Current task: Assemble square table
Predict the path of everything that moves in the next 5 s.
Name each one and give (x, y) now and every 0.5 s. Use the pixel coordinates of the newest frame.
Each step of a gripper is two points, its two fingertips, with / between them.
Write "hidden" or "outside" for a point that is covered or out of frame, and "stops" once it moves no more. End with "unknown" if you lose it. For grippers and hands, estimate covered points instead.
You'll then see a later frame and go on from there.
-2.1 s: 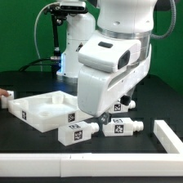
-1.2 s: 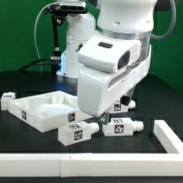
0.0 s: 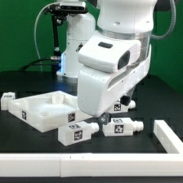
white table leg: (78, 134) (78, 134) (78, 134) (78, 134) (78, 134) (78, 134) (78, 133) (63, 133) (45, 133) (29, 135) (26, 142)
gripper: (107, 121)/(123, 106) (105, 121)/(121, 106) (75, 127)/(90, 112) (65, 130)/(80, 115) (75, 133)/(79, 121) (70, 127)/(74, 116) (70, 140)/(74, 126) (70, 136)/(72, 130) (37, 137)/(35, 130) (25, 139)/(24, 132) (21, 148)/(20, 140)

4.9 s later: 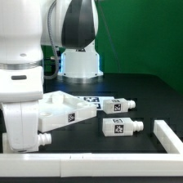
white table leg: (122, 127) (122, 127) (122, 127) (122, 127) (122, 127) (122, 127) (123, 126) (142, 104) (149, 100) (153, 102) (160, 108)
gripper: (21, 148)/(20, 140) (22, 142)/(22, 127) (62, 122)/(59, 110) (82, 119)/(81, 107) (105, 118)/(102, 108) (113, 133)/(112, 120) (113, 133)/(112, 125) (133, 105)/(133, 101) (139, 103)/(137, 99) (144, 106)/(141, 103) (156, 112)/(151, 109)

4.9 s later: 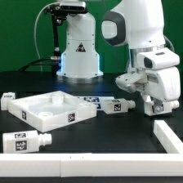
gripper: (156, 111)/(150, 109) (155, 113)/(150, 110) (156, 114)/(146, 109) (149, 97)/(136, 91) (147, 98)/(134, 92) (124, 95)/(125, 88) (90, 94)/(106, 88) (72, 94)/(95, 90) (19, 108)/(46, 102) (19, 112)/(44, 106) (10, 123)/(35, 115)

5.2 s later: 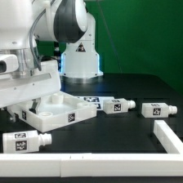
white square tabletop: (52, 111) (56, 109) (89, 96) (105, 101) (115, 113) (121, 133) (126, 138) stops
gripper: (12, 122)/(32, 116) (26, 115)/(29, 115) (42, 96)/(45, 95) (69, 109)/(71, 108) (72, 121)/(74, 120) (75, 132)/(77, 132) (81, 141)/(84, 141) (72, 137)/(94, 137) (84, 109)/(115, 111) (91, 100)/(117, 106) (95, 92)/(117, 98)

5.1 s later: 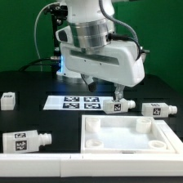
white table leg: (118, 106) (118, 106) (118, 106) (118, 106) (119, 105) (119, 101) (119, 96) (119, 89) (126, 81) (128, 86) (130, 91)
gripper: (94, 92)/(116, 98) (95, 89)/(111, 95) (102, 94)/(114, 103) (105, 96)/(114, 106) (109, 100)/(114, 109) (110, 102)/(112, 107) (105, 85)/(109, 88) (109, 83)/(114, 85) (119, 72)/(129, 72) (126, 69)/(140, 70) (135, 73)/(151, 73)

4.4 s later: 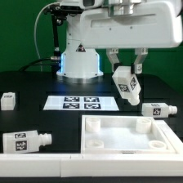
white square tabletop: (127, 138) (127, 138) (127, 138) (127, 138) (127, 138) (127, 138) (127, 138) (125, 138) (123, 137) (122, 136) (122, 136)
white table leg: (127, 85) (130, 90) (132, 95) (138, 101) (150, 109) (159, 115) (163, 119) (163, 121) (159, 124) (155, 126) (154, 126)
gripper: (121, 72)/(134, 72) (139, 70)/(154, 69) (123, 84)/(140, 83) (142, 86)/(159, 85) (147, 91)/(163, 91) (149, 100)/(164, 100) (157, 101)/(172, 101) (153, 103)/(168, 103) (149, 107)/(164, 106) (149, 110)/(163, 110) (141, 111)/(173, 110)

